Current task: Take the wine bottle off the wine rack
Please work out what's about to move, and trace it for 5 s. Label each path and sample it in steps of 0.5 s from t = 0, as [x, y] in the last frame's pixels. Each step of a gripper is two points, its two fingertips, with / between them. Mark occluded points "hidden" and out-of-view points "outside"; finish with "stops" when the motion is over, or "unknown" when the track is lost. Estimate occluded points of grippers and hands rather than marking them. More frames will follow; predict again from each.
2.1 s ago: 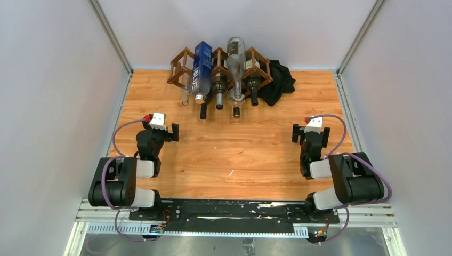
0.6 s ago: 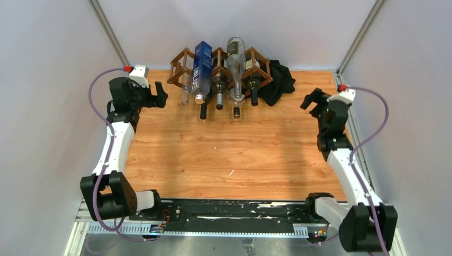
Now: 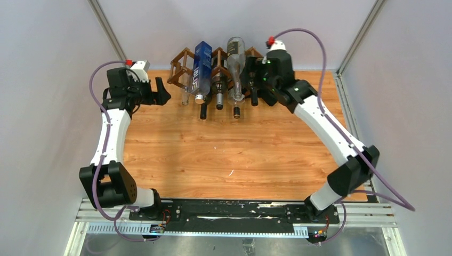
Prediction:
blue square bottle: [202, 71] [202, 71] [202, 71] [202, 71] [202, 70] [202, 76] [205, 86] [213, 105] [205, 123] [196, 138] [197, 139]
robot's left gripper: [152, 94]/[170, 95] [155, 100]/[172, 103] [159, 105]/[175, 109] [163, 106]/[178, 111] [164, 106]/[178, 112] [164, 99]/[179, 108] [168, 95]/[182, 111] [176, 97]/[184, 121] [189, 112]/[189, 135] [191, 121]/[190, 140] [192, 129]/[192, 144]
robot's right gripper: [241, 76]/[262, 77] [199, 78]/[219, 77] [194, 84]/[213, 85] [190, 86]/[206, 88] [193, 87]/[205, 90] [195, 92]/[207, 94] [205, 103]/[216, 105] [217, 124]/[228, 125] [211, 145]/[221, 142] [206, 157]/[215, 151] [206, 152]/[216, 142]

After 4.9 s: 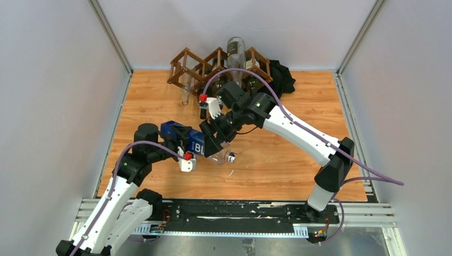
blue square bottle: [196, 141] [203, 128] [207, 116] [209, 109] [207, 113] [214, 112] [265, 97] [289, 95] [289, 92] [287, 86] [288, 83]
robot's left gripper: [191, 128]/[191, 143] [191, 121]/[196, 137] [201, 111]/[209, 124] [211, 121]/[214, 133] [212, 126]/[212, 138] [208, 119]/[214, 135] [190, 108]/[204, 124] [186, 106]/[202, 119] stops
robot's right gripper: [205, 155]/[216, 146] [222, 122]/[233, 106] [233, 116]/[241, 95] [215, 117]/[217, 100] [202, 117]/[204, 102] [203, 116]/[206, 106] [258, 93]/[272, 89] [285, 94]/[300, 93] [285, 84]/[299, 84] [285, 80]/[298, 81] [285, 75]/[298, 77]

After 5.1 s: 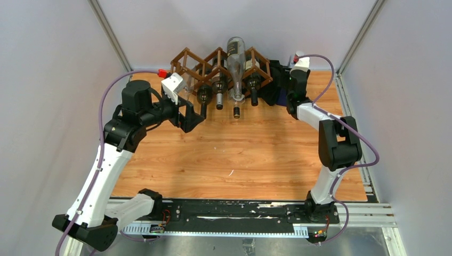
large clear labelled wine bottle: [237, 65] [237, 65] [237, 65] [237, 65] [237, 65] [237, 65] [237, 66] [241, 76] [239, 91] [227, 110] [217, 128]
robot's left gripper: [188, 103]/[204, 117] [188, 104]/[203, 118] [186, 103]/[202, 116] [186, 102]/[202, 115] [186, 103]/[201, 118] [186, 106]/[201, 122] [184, 105]/[197, 124] [182, 109]/[192, 131] [183, 110]/[189, 134] [192, 99]/[193, 122] [203, 105]/[197, 124]
robot's right gripper: [285, 75]/[298, 77] [283, 68]/[302, 70] [289, 52]/[310, 56] [238, 73]/[256, 72] [229, 83]/[242, 83] [228, 86]/[238, 87] [229, 87]/[236, 89] [235, 98]/[242, 101] [238, 117]/[244, 118] [233, 137]/[238, 136] [225, 156]/[231, 153]

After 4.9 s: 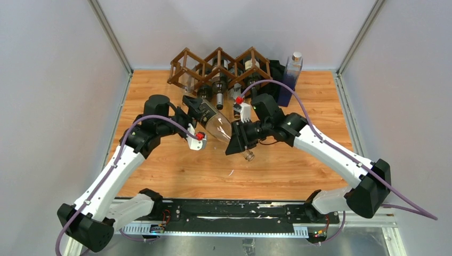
large clear labelled wine bottle: [218, 124] [214, 139] [214, 135] [211, 125] [210, 123] [209, 104] [209, 107] [219, 109] [264, 113] [289, 107] [307, 101]
robot's left gripper: [202, 100]/[198, 121] [203, 114]/[195, 133] [202, 113]/[198, 132] [195, 104]/[199, 124] [192, 105]/[199, 124] [194, 100]/[207, 119] [202, 118]/[211, 137] [200, 110]/[212, 129] [181, 100]/[196, 113] [170, 92]/[189, 103] [172, 87]/[190, 98]
robot's right gripper: [226, 153]/[231, 151] [223, 165]/[228, 161] [217, 161]/[228, 151] [213, 135]/[226, 120] [225, 115]/[240, 97] [230, 108]/[246, 90] [203, 100]/[215, 87] [216, 92]/[223, 87] [263, 92]/[271, 91] [289, 90]/[298, 90] [311, 84]/[320, 85]

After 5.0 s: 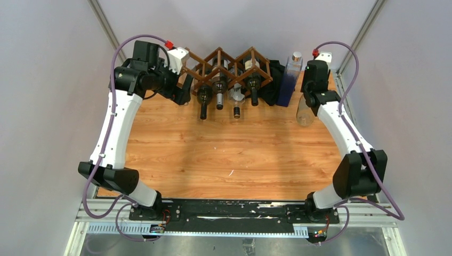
slim clear glass bottle: [189, 82] [189, 82] [189, 82] [189, 82] [189, 82] [189, 82] [189, 82] [189, 82] [188, 82] [186, 85] [181, 97]
robot's left gripper: [172, 87]/[190, 98] [172, 89]/[191, 100] [173, 92]/[191, 103] [173, 94]/[191, 104] [170, 105]/[188, 107] [177, 96]/[192, 97] [183, 96]/[192, 95] [183, 97]/[195, 96] [185, 97]/[191, 96] [181, 106]/[187, 105] [165, 112]/[171, 114]
robot's right gripper: [310, 84]/[319, 86] [318, 78]/[326, 81] [311, 73]/[327, 78] [320, 59]/[340, 68] [281, 67]/[304, 72] [240, 89]/[261, 87] [232, 94]/[252, 91] [231, 93]/[251, 90] [231, 97]/[251, 94] [232, 99]/[251, 96] [227, 104]/[245, 99]

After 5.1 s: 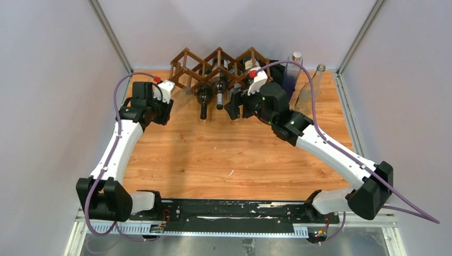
slim clear glass bottle: [179, 100] [177, 120] [190, 128] [200, 135] [203, 139] [205, 141] [207, 141] [222, 121] [219, 105] [208, 104] [199, 105]
robot's left gripper: [163, 115]/[169, 117] [155, 122]/[160, 128] [167, 127]/[169, 135] [180, 132]/[180, 141] [183, 134]/[183, 143] [184, 136]/[183, 145] [184, 127]/[183, 148] [185, 114]/[191, 141] [191, 110]/[202, 132] [201, 114]/[208, 136] [207, 120]/[211, 140]
robot's right gripper: [224, 106]/[242, 99] [215, 107]/[230, 94] [209, 126]/[216, 109] [202, 149]/[202, 125] [199, 159]/[197, 134] [193, 155]/[191, 133] [191, 150]/[190, 134] [205, 123]/[212, 111] [206, 102]/[212, 92] [194, 100]/[197, 90] [186, 108]/[186, 96]

